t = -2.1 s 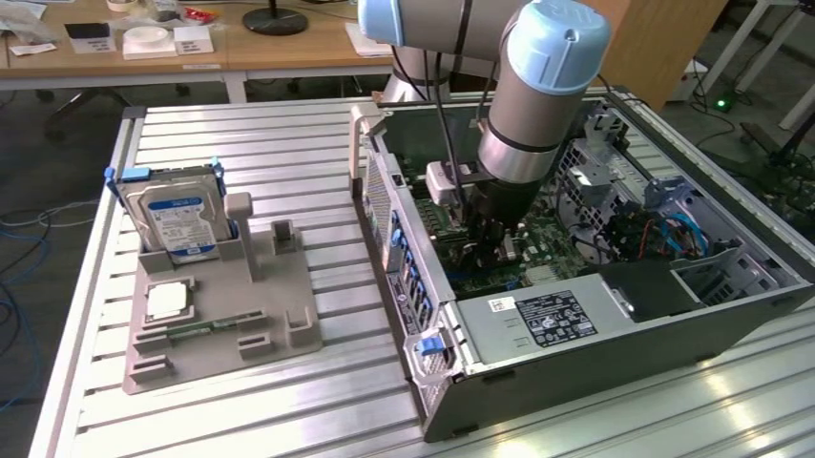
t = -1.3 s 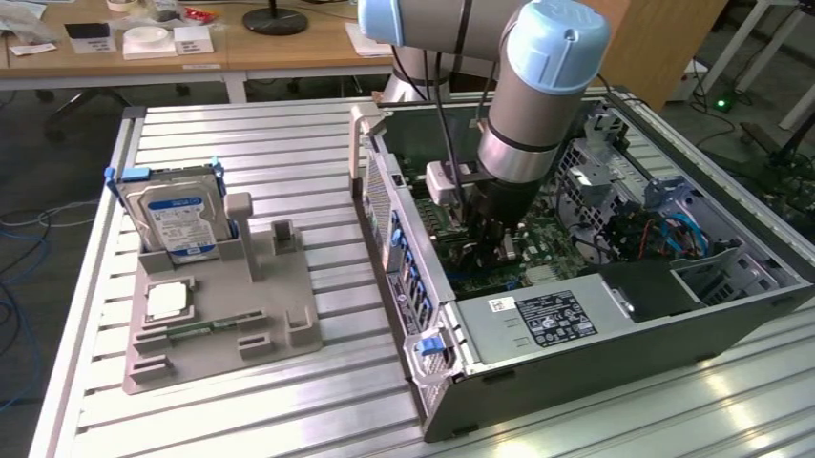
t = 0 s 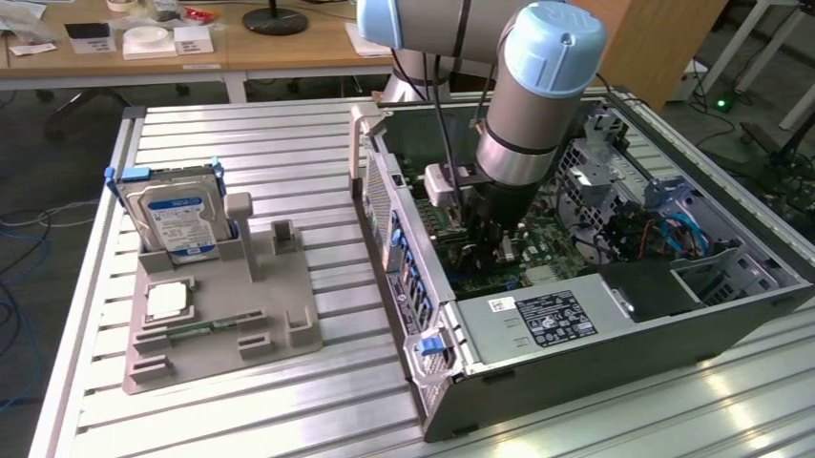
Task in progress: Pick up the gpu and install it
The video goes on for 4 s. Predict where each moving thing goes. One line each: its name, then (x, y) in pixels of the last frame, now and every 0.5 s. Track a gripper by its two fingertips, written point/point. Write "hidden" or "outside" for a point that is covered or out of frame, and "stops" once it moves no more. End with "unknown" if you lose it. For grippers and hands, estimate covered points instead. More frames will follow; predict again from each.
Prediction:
gripper: (469, 262)/(474, 273) (469, 262)/(474, 273) (469, 258)/(475, 273) (472, 251)/(478, 266) (475, 240)/(482, 256) (478, 231)/(485, 247) (478, 232)/(485, 246) (481, 238)/(482, 241) (481, 239)/(481, 239)

